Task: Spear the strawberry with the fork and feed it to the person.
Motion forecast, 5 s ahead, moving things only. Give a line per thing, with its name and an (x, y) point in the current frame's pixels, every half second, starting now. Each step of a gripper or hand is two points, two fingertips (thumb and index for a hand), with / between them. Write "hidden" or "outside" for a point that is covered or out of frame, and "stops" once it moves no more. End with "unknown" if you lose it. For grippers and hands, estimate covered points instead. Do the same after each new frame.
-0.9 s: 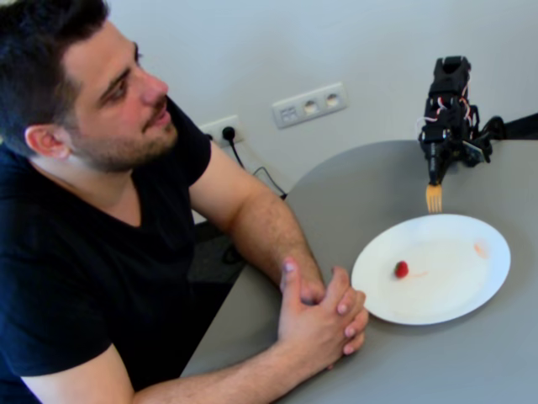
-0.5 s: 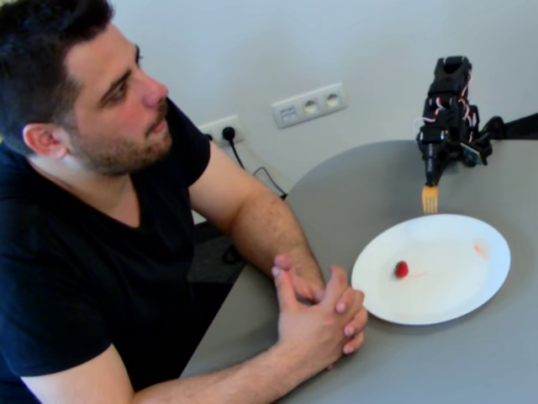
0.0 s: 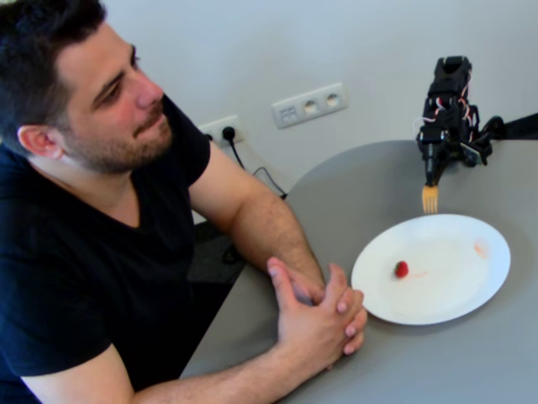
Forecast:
red strawberry: (402, 269) (402, 269) (402, 269) (402, 269) (402, 269) (402, 269) (402, 269) (402, 269) (402, 270) (402, 270) (384, 237)
small wooden fork: (430, 189) (430, 189) (431, 190) (425, 173) (414, 197) (406, 224) (401, 235) (400, 239) (402, 245) (403, 251) (387, 219)
black robot gripper: (430, 187)/(434, 185) (430, 187)/(434, 185) (431, 188)/(434, 187) (425, 171)/(429, 169) (414, 195)/(417, 194) (405, 223)/(408, 222) (401, 234)/(404, 233) (400, 238)/(404, 236) (402, 245)/(405, 243) (403, 251)/(407, 250) (387, 217)/(390, 216)
human hand on the left: (273, 268)/(335, 266) (256, 287)/(310, 263) (268, 283)/(321, 264) (271, 282)/(324, 264) stops
human hand on the right: (272, 261)/(342, 308) (248, 270)/(338, 303) (261, 273)/(345, 307) (264, 273)/(346, 308) stops

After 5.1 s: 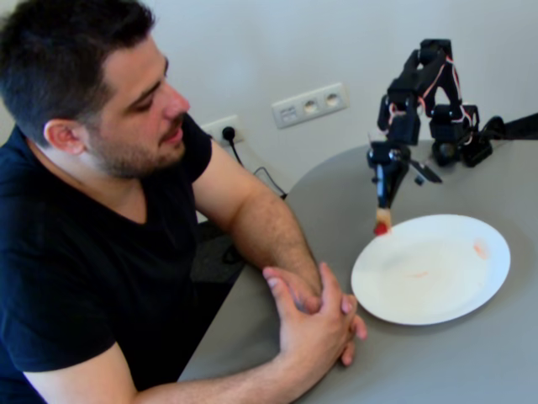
red strawberry: (380, 229) (315, 159) (268, 144) (242, 152) (222, 136) (211, 126) hidden hidden hidden hidden hidden
small wooden fork: (383, 210) (326, 141) (285, 127) (260, 134) (244, 120) (231, 107) (230, 106) (277, 121) (360, 114) (400, 116) (418, 164)
black robot gripper: (382, 209)/(386, 208) (326, 140)/(330, 143) (284, 126)/(287, 132) (258, 133)/(261, 140) (240, 118)/(243, 125) (228, 105)/(231, 112) (230, 103)/(233, 111) (279, 117)/(282, 122) (362, 110)/(366, 110) (401, 111)/(405, 110) (417, 160)/(421, 159)
operator's hand: outside outside outside (531, 69)/(510, 73) (519, 59)/(497, 61) (512, 55)/(489, 57) (519, 48)/(496, 50) (530, 33)/(508, 35) outside outside outside

